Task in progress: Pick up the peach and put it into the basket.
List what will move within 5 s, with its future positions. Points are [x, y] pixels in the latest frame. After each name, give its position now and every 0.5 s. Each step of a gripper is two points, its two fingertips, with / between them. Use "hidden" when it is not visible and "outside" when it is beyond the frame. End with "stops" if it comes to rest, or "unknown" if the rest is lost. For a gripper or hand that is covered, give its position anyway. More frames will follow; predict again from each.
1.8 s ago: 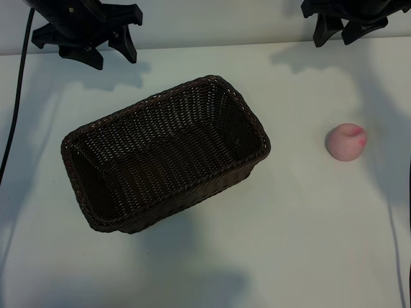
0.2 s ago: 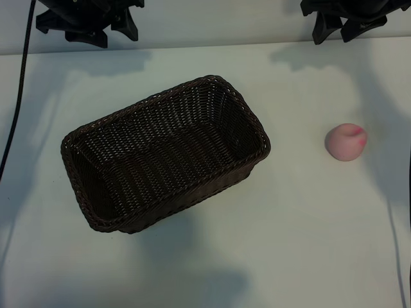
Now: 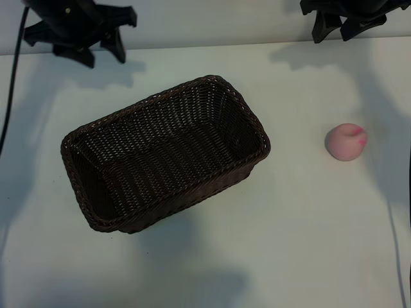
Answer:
dark brown wicker basket: [165, 154] [165, 154] [166, 154] [172, 151] [175, 150] [175, 150] [176, 150] [188, 145] [197, 130] [190, 102] [208, 116]
robot's left gripper: [93, 61]/[122, 57] [61, 100]/[93, 94] [27, 183]/[59, 170] [51, 176]/[79, 162] [69, 171]/[96, 157] [90, 177]/[115, 164] [95, 185]/[117, 174] [104, 179]/[111, 175] [119, 142]/[127, 139] [108, 108]/[115, 105] [140, 120]/[147, 118]

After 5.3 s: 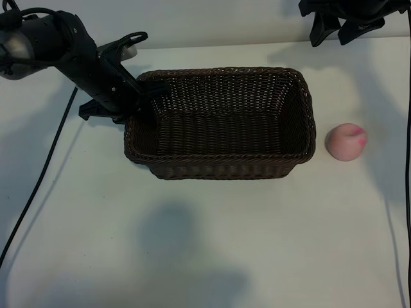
pink peach: [347, 142] [347, 142] [347, 142] [347, 142] [347, 142] [347, 142] [347, 142] [347, 142] [347, 143] [348, 144] [318, 131]
robot's left gripper: [149, 126]/[156, 124] [149, 124]/[157, 122] [132, 108]/[162, 99] [89, 60]/[123, 55] [114, 57]/[147, 53] [125, 52]/[157, 47] [133, 58]/[164, 52] stops
robot's right gripper: [314, 42]/[339, 40] [314, 42]/[339, 40] [314, 42]/[339, 40] [314, 42]/[339, 40] [314, 42]/[339, 40] [314, 42]/[339, 40] [351, 51]/[378, 49] [358, 111]/[385, 110] [355, 126]/[381, 125] [351, 137]/[365, 137] [360, 108]/[362, 108]

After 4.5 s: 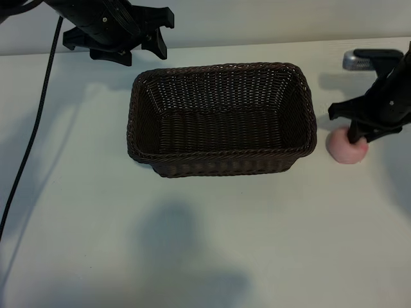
pink peach: [348, 144] [317, 130] [285, 116] [254, 102] [245, 121] [240, 134] stops
robot's right gripper: [351, 138]/[365, 138] [360, 104]/[362, 104] [331, 54]/[333, 54] [251, 91]/[253, 90] [238, 121]/[246, 118] [226, 91]/[252, 82] [277, 40]/[302, 35] [320, 25]/[346, 21] [332, 30]/[360, 25] [330, 51]/[356, 46] [329, 51]/[356, 47]

